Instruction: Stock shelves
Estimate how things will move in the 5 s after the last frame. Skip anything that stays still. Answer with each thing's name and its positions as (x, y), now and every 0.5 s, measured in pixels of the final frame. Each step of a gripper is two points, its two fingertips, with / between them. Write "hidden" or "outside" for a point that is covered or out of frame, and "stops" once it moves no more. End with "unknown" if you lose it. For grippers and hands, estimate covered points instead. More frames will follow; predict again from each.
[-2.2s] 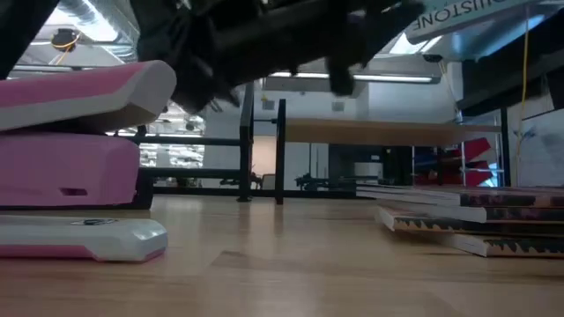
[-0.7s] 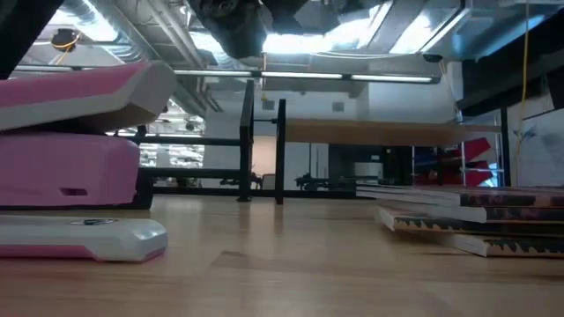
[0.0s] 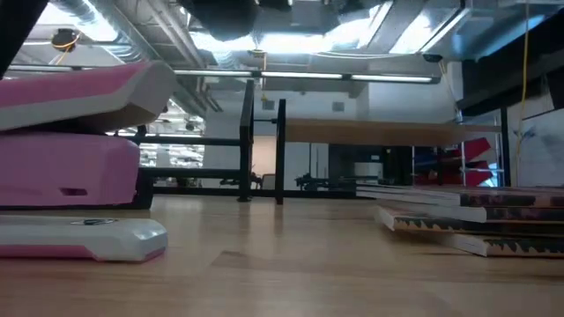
Yellowstone book with blue cover: hidden hidden hidden (476, 37) (458, 118) (456, 155) (454, 179) stops
left gripper: outside outside outside (435, 22)/(411, 39) (411, 92)/(389, 117) (419, 103)/(398, 140) (374, 114)/(351, 158) outside outside (154, 18)/(152, 20) (149, 13)/(147, 15)
right gripper: outside outside outside outside outside outside outside outside (501, 14)/(504, 12) (507, 23)/(510, 19) (516, 11)/(520, 9)

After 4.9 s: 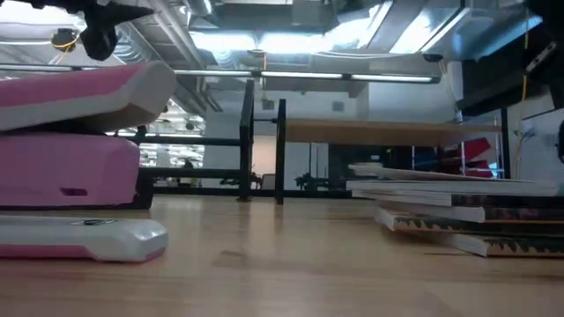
left gripper: (154, 11)/(152, 12) (129, 23)/(127, 26) (115, 24)/(125, 44) (123, 33)/(128, 47) (130, 43)/(130, 49) (133, 47)/(131, 50) stops
right gripper: (523, 4)/(527, 2) (488, 39)/(491, 36) (462, 42)/(464, 40) (457, 50)/(460, 48) (453, 58)/(455, 56) (448, 71)/(450, 68) (443, 83)/(445, 80) stops

